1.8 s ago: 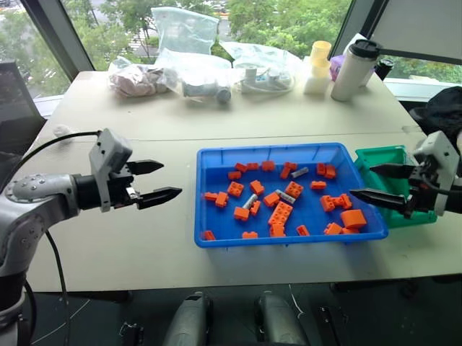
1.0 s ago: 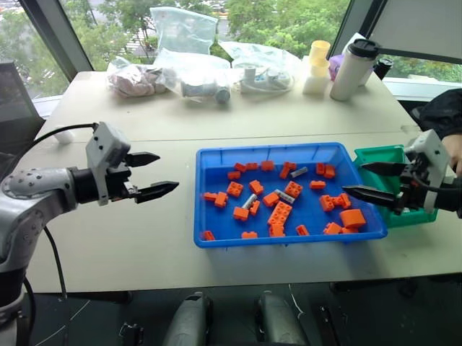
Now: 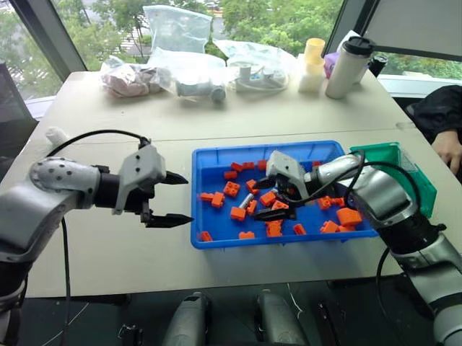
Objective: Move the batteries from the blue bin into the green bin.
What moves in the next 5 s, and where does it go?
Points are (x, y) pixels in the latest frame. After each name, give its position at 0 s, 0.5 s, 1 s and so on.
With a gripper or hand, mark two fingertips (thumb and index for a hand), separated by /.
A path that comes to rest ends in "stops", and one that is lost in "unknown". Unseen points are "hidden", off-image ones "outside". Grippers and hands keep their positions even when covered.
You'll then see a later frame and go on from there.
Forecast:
grey battery: (246, 201) hidden hidden hidden (247, 198) (246, 196) (275, 179) (323, 153) (373, 139) (398, 160) hidden
small orange brick: (238, 213) (236, 209) (235, 206) (235, 202) (235, 207) stops
narrow orange brick: (251, 207) (254, 213) (258, 219) stops
left gripper: (189, 182)/(194, 219) (188, 181)/(195, 217) (188, 180)/(196, 215) (190, 179)/(199, 214) (192, 178)/(200, 213) (193, 178)/(202, 212) (203, 170)/(212, 204) (217, 158)/(228, 192) (233, 148)/(245, 183) (235, 154)/(244, 187) (227, 162)/(234, 196)
right gripper: (253, 186)/(252, 216) (242, 191)/(242, 215) (232, 195)/(233, 214) (232, 193)/(230, 211) (231, 191)/(228, 218) (242, 183)/(241, 215) (277, 167)/(276, 192) (325, 146)/(320, 160) (373, 136)/(367, 141) (403, 145)/(386, 152) (345, 158)/(324, 173)
human hand: (440, 159)/(453, 175) (441, 160)/(454, 176) (442, 161)/(455, 177) (441, 160)/(454, 176) (440, 159)/(454, 175) (439, 159)/(453, 175) outside outside outside outside (435, 149)/(443, 160)

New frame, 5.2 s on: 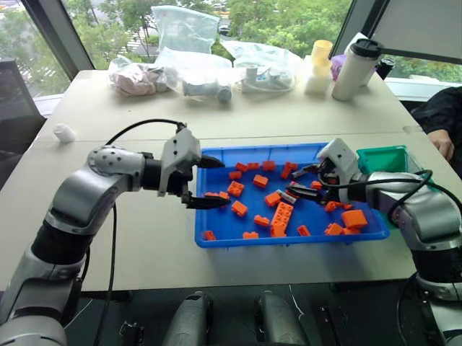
grey battery: (286, 197) (283, 196) (284, 196) (282, 195) (283, 196) (283, 196) (282, 194) (335, 146) hidden hidden hidden
square orange brick: (295, 190) (294, 186) (312, 172) (331, 182) hidden (333, 185) (332, 185) (333, 187) hidden hidden hidden
long orange brick: (282, 216) (280, 215) (280, 215) (278, 214) (278, 215) (279, 216) (295, 223) (297, 223) (298, 224) (300, 224) (296, 223)
left gripper: (226, 166)/(232, 200) (226, 166)/(233, 201) (224, 167)/(232, 201) (227, 165)/(234, 201) (225, 167)/(233, 202) (223, 167)/(231, 201) (223, 167)/(231, 201) (238, 159)/(246, 195) (239, 155)/(247, 192) (230, 155)/(239, 190) (224, 155)/(234, 190)
right gripper: (302, 169)/(285, 187) (301, 177)/(289, 190) (318, 168)/(308, 178) (325, 164)/(306, 180) (294, 177)/(279, 197) (289, 185)/(272, 202) (279, 190)/(276, 195) (336, 144)/(330, 149) (343, 149)/(333, 157) (321, 157)/(303, 168) (300, 164)/(282, 176)
human hand: (435, 149)/(443, 160) (413, 120)/(415, 132) (406, 110)/(410, 122) (404, 109)/(408, 121) (407, 113)/(410, 125) (401, 109)/(404, 118) outside outside outside outside outside

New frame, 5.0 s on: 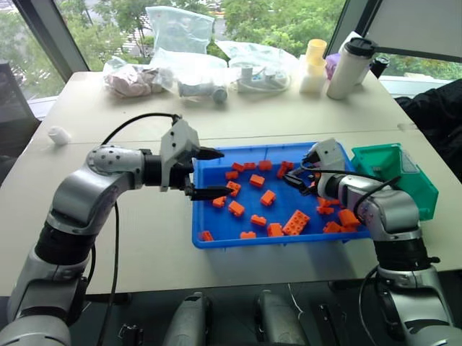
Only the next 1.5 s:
grey battery: (297, 172) (299, 172) (325, 169) (404, 158)
left gripper: (224, 155)/(234, 190) (225, 155)/(235, 190) (232, 156)/(241, 191) (265, 153)/(271, 191)
right gripper: (300, 164)/(282, 176) (296, 168)/(283, 175) (318, 167)/(307, 171) (399, 158)/(393, 160)

